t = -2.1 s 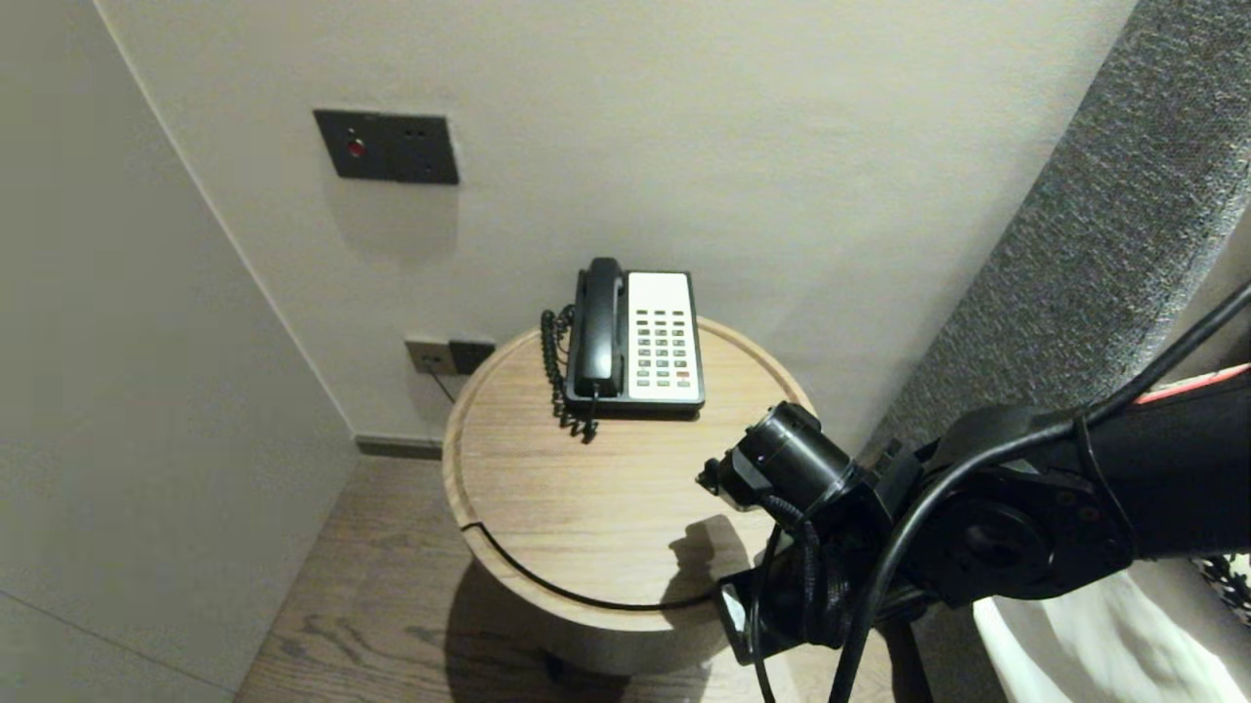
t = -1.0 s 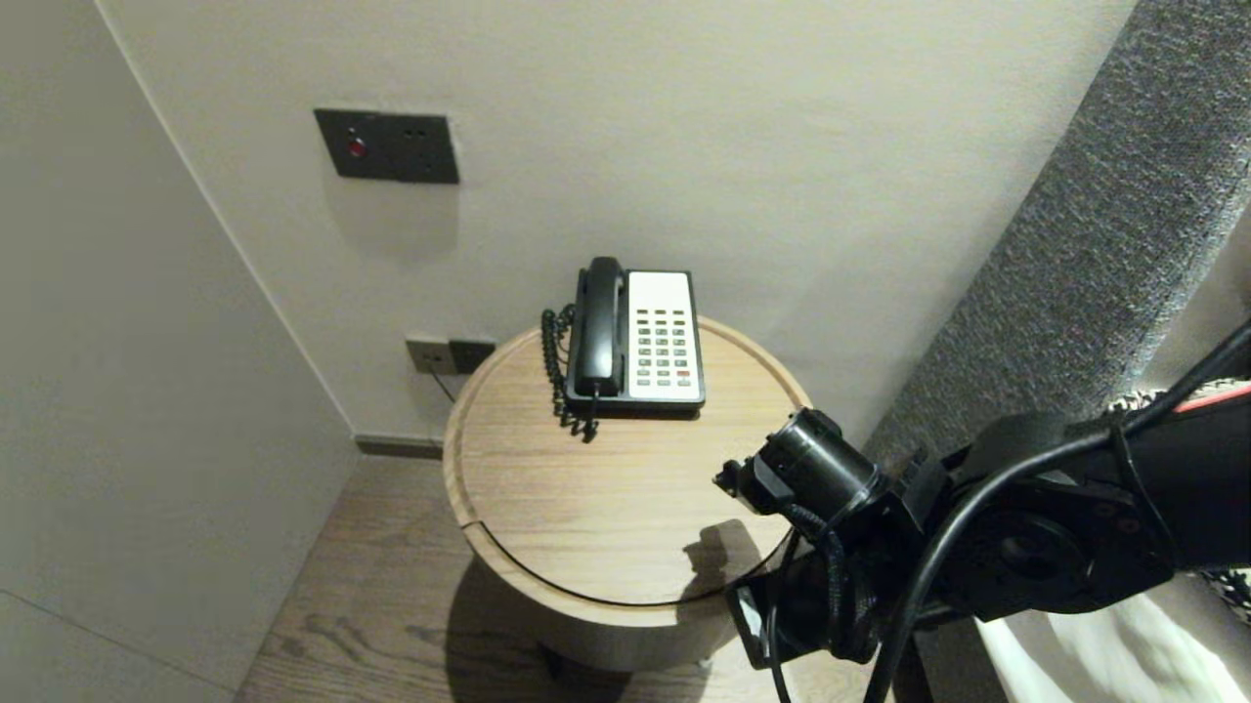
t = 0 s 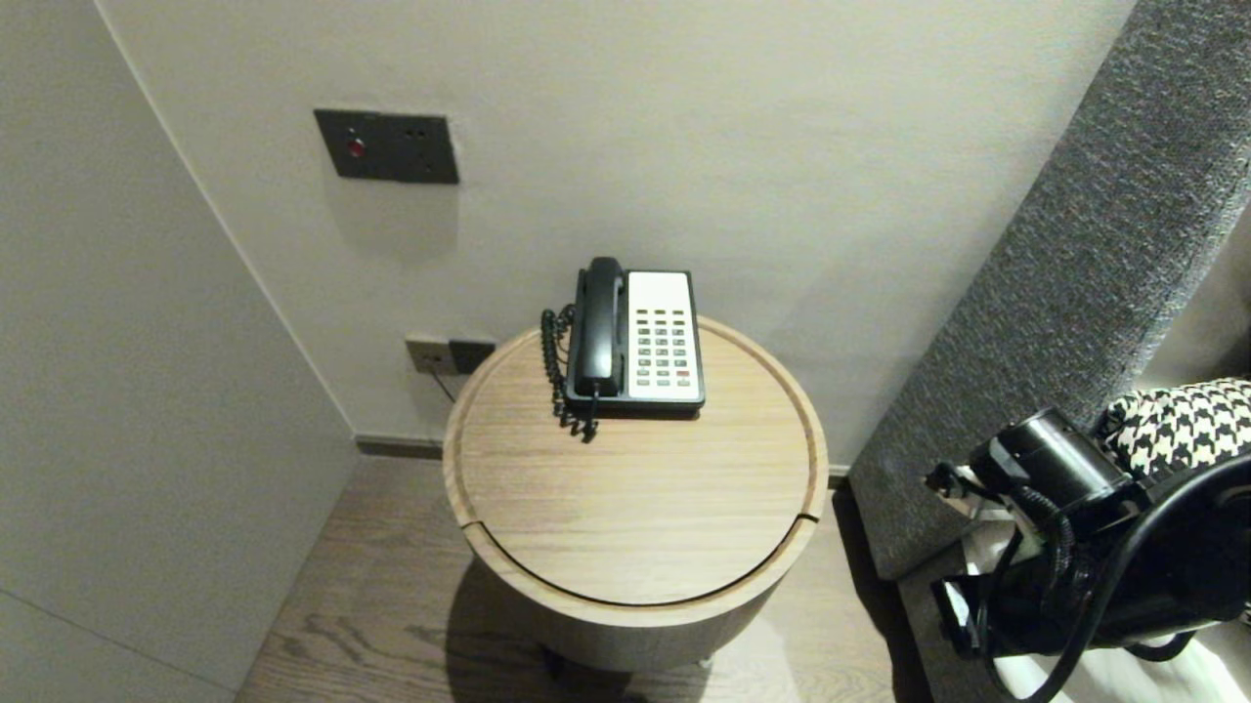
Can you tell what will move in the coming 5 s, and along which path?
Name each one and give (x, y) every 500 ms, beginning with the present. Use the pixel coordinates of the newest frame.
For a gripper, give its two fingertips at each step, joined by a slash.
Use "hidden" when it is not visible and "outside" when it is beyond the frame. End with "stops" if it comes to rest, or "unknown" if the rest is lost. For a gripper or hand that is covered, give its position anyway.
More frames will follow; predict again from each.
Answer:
robot's right gripper: (947, 627)/(950, 627) (1061, 535)/(1065, 535) (1188, 366)/(1193, 366) outside outside outside outside outside stops

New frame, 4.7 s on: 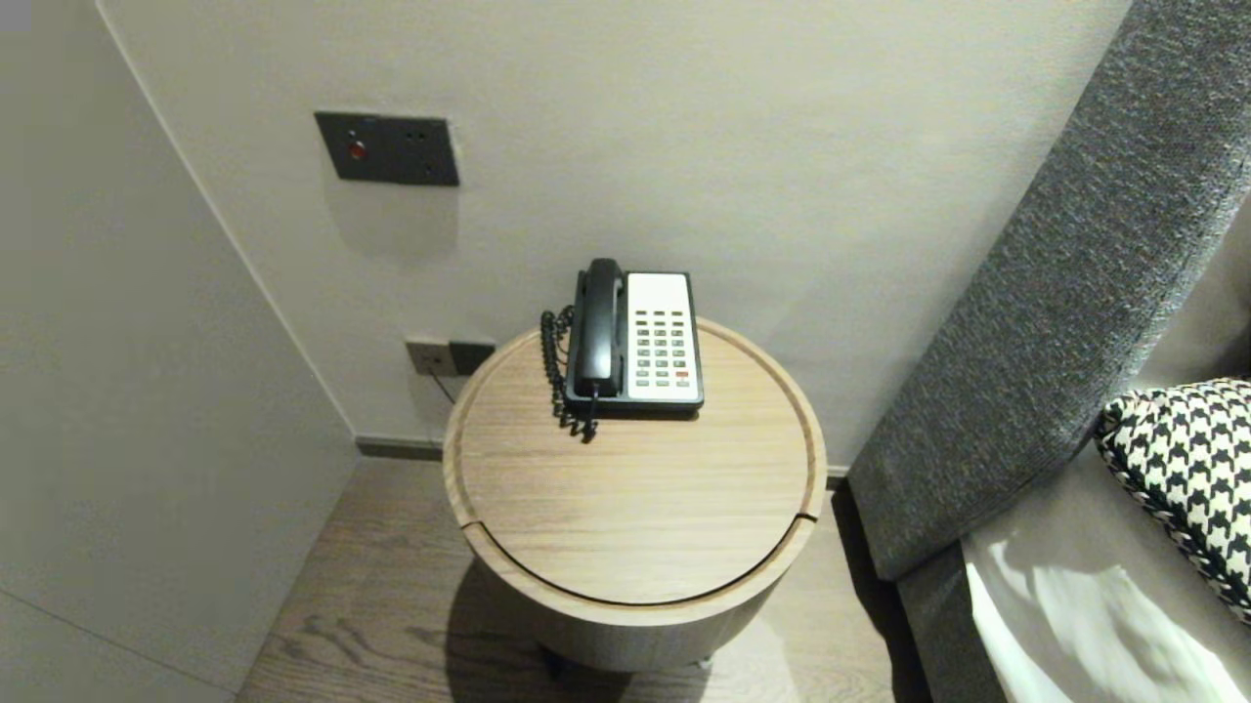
robot's left gripper: outside outside outside outside outside (4, 602)/(7, 603) (196, 553)/(198, 554) (363, 535)/(365, 536) (459, 550)/(461, 551) (508, 549)/(510, 549) (528, 558)/(529, 558)

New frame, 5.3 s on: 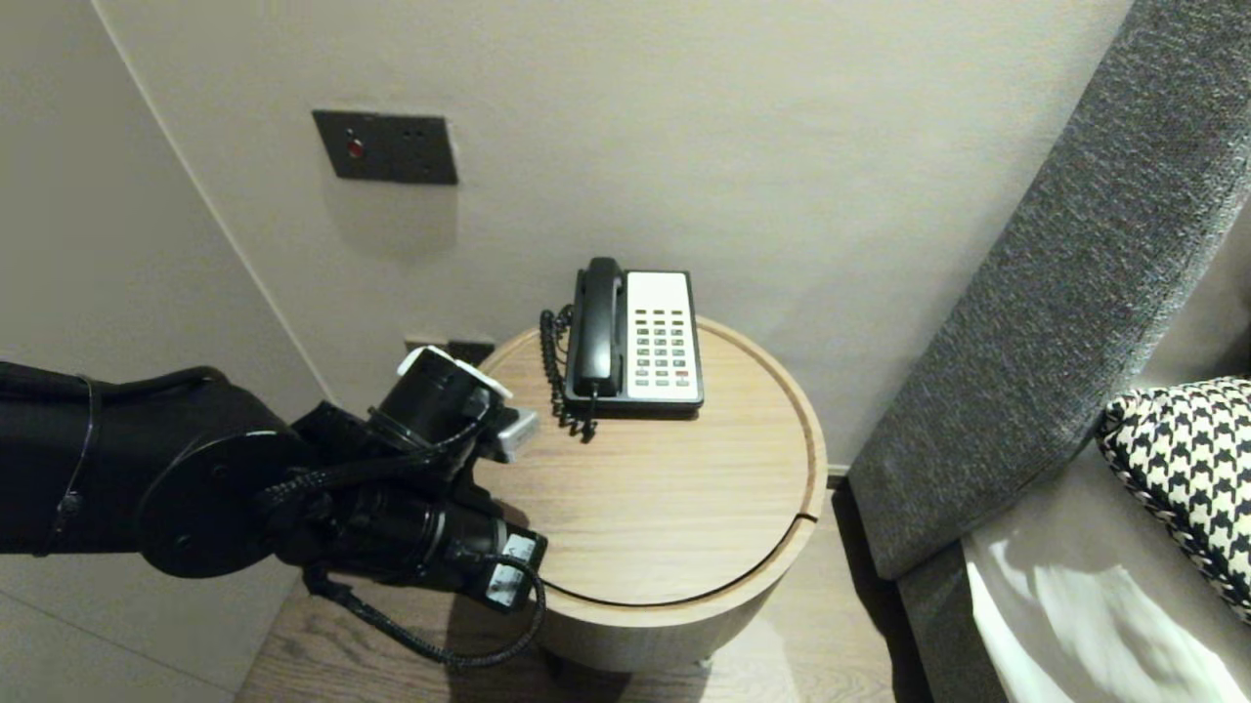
wooden drawer with curved front: (637, 572) (637, 572) (637, 572) (637, 574) (639, 592) (639, 599) (641, 623) (643, 652) (646, 671) (647, 681) (647, 686)
round white container: hidden hidden hidden hidden hidden hidden hidden (635, 614) (636, 656) (640, 679) (641, 690)
robot's left gripper: (533, 570)/(534, 571) (530, 582)/(532, 583) (541, 548)/(543, 549) (532, 575)/(534, 575) (528, 584)/(530, 585) (530, 585)/(532, 586) (526, 637)/(528, 639) outside outside outside outside

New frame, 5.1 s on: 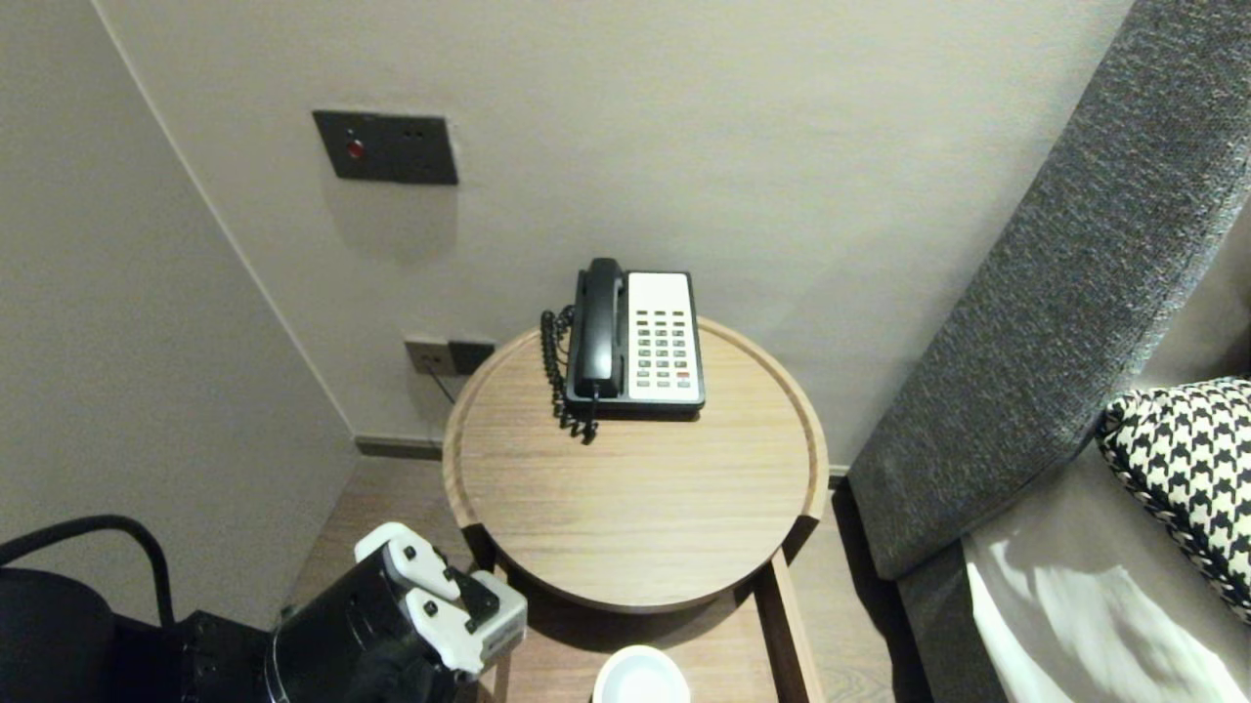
robot's left gripper: outside outside (523, 674)/(525, 674) (525, 694)/(527, 694) (537, 680)/(578, 695) (559, 657)/(649, 686) (575, 672)/outside (581, 686)/outside (586, 691)/outside (589, 694)/outside (598, 698)/outside

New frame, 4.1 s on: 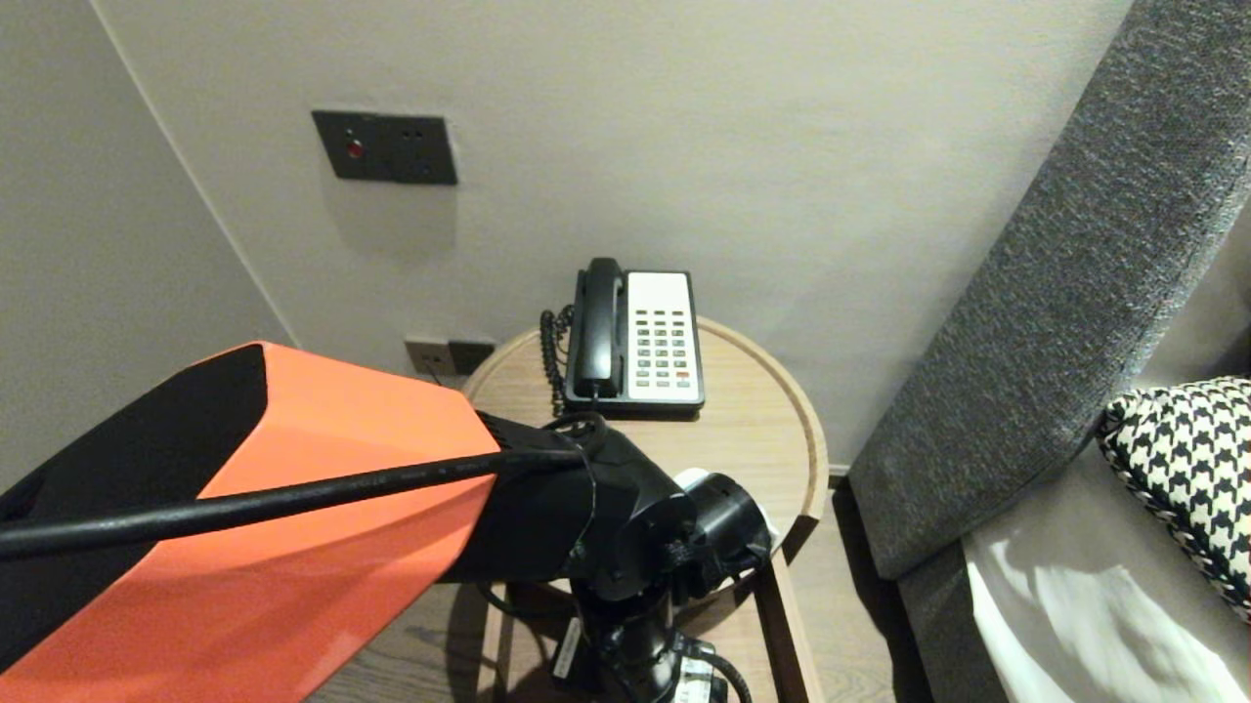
round white container: hidden hidden hidden hidden hidden hidden (607, 634) (600, 526) (618, 482) (606, 478) (571, 481)
robot's left gripper: (587, 691)/outside (588, 694)/outside (600, 699)/outside (593, 700)/outside outside (574, 692)/outside (557, 613)/(658, 632) (556, 507)/(650, 513) (584, 477)/(670, 486) (575, 478)/(660, 488) (527, 479)/(613, 484)

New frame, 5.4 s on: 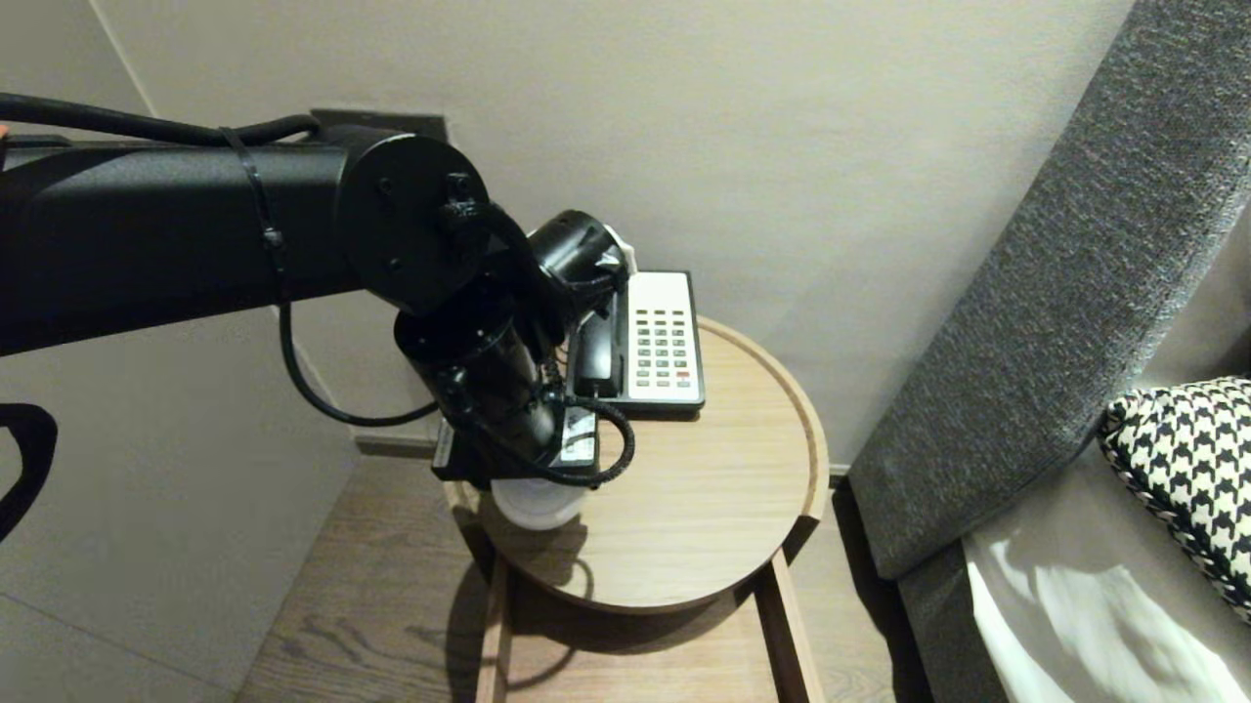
round white container: (540, 484) (512, 485) (515, 487) (520, 490) (518, 486) stops
robot's left gripper: (500, 483)/(589, 482) (474, 490)/(562, 483) (478, 496)/(564, 483) (481, 499)/(565, 485) (481, 500)/(563, 484) (476, 497)/(563, 480) (469, 488)/(571, 467) (444, 485)/(565, 464) (374, 533)/(428, 528) outside outside

